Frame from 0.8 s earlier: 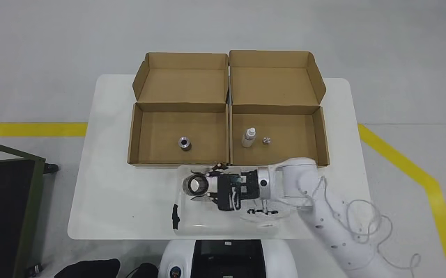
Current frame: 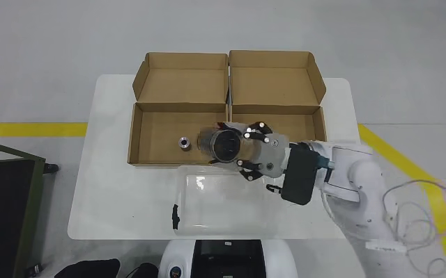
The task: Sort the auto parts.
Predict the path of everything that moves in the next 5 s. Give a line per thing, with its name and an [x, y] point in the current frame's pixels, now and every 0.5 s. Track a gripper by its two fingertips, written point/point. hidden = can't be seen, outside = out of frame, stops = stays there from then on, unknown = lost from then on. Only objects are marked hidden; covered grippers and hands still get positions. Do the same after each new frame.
dark metal cylindrical sleeve: [220, 144] [244, 121] [228, 128] [211, 134] [199, 143] [195, 142] [200, 142] [204, 142] hidden hidden [204, 142]
robot's right gripper: [211, 162]/[218, 126] [233, 142]/[249, 100] [222, 149]/[235, 110] [202, 145]/[209, 117] [194, 155]/[199, 132] [188, 153]/[193, 133] [192, 150]/[197, 132] [195, 151]/[201, 131] [190, 154]/[200, 119] [193, 162]/[207, 111] [241, 162]/[265, 113]

